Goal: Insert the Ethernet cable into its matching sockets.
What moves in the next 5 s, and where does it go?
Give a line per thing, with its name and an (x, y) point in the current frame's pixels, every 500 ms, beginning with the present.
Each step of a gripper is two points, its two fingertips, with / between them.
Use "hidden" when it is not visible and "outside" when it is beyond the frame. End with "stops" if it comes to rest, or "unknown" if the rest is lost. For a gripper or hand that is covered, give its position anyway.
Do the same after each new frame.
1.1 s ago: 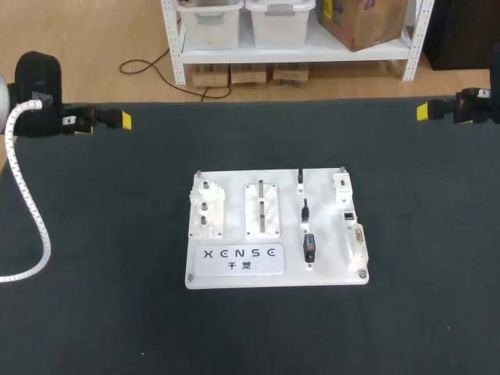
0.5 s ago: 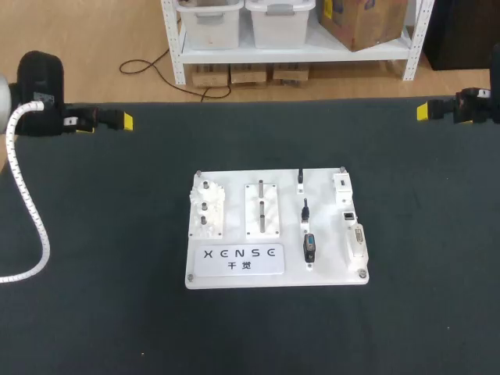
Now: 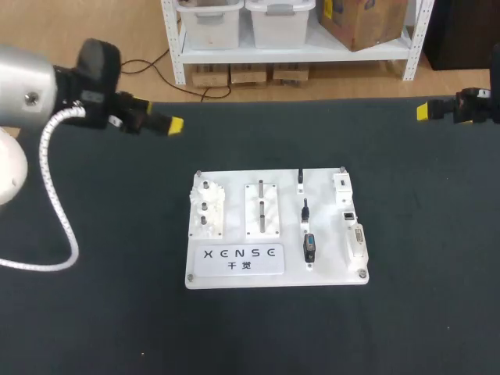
robot's left gripper: (150, 108)/(179, 126) (199, 132)/(211, 169) (211, 160)/(209, 201) (209, 175)/(209, 215) stops
robot's right gripper: (420, 116)/(454, 118) (420, 116)/(454, 118) (420, 116)/(454, 118) (420, 116)/(454, 118) (418, 118)/(452, 121) (360, 128)/(399, 132) (312, 185)/(359, 183) (294, 211)/(340, 204) (290, 214)/(334, 208) (300, 212)/(314, 210) (305, 207)/(311, 206)

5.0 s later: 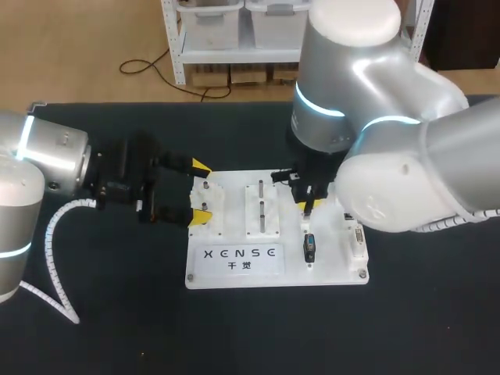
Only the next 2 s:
black Ethernet cable plug: (309, 205) (341, 195) (351, 202) stops
robot's right gripper: (305, 207)/(311, 206) (336, 197)/(342, 196) (348, 201)/(355, 200) stops

